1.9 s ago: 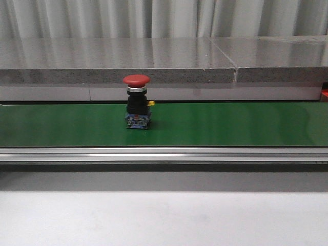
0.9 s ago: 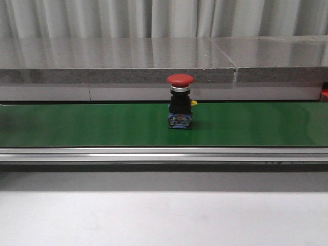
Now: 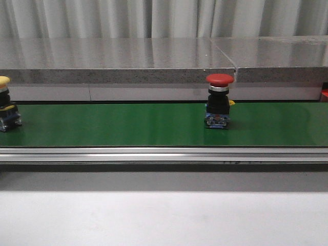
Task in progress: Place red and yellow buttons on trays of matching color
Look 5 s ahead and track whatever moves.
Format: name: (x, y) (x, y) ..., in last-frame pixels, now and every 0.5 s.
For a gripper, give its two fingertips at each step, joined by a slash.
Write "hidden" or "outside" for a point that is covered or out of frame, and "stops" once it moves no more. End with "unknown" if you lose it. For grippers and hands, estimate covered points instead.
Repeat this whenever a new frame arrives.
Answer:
red push button: (218, 101) (237, 101) (257, 101) (277, 101) (297, 101) (316, 101) (324, 85) hidden hidden hidden hidden
yellow push button: (7, 106) (19, 104) (37, 104) (56, 104) (76, 103) (95, 103) (115, 103) (134, 103) (154, 103) (174, 103) (193, 103)
robot's right gripper: outside outside outside outside outside (313, 80)/outside (316, 82)/outside outside outside outside outside

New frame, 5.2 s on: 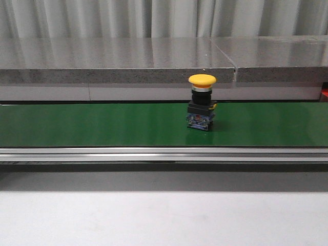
yellow push button: (201, 103) (220, 103) (239, 102) (261, 102) (282, 102) (302, 102) hidden hidden hidden hidden hidden
robot's right gripper: outside outside outside outside outside (303, 85)/outside (303, 97)/(317, 97) outside outside outside outside

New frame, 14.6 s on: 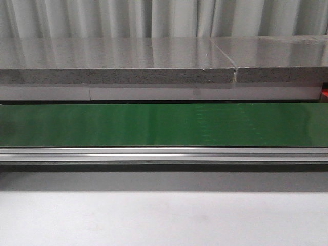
red push button: hidden hidden hidden (9, 105) (22, 104) (43, 103) (65, 103) (85, 103) (104, 103) (123, 103) (142, 103)

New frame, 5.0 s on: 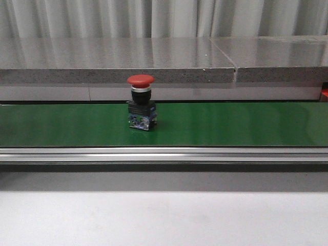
red push button: (142, 103) (161, 103) (180, 102) (200, 102) (221, 102) (241, 102) (261, 102) (281, 102) (311, 58) hidden hidden
yellow push button: hidden hidden (2, 122) (6, 114) (17, 108) (35, 107) (54, 107) (73, 107) (93, 107) (113, 107) (133, 106)
robot's right gripper: outside outside outside outside outside outside outside (268, 88)/(301, 85) (278, 73)/(295, 73) outside outside

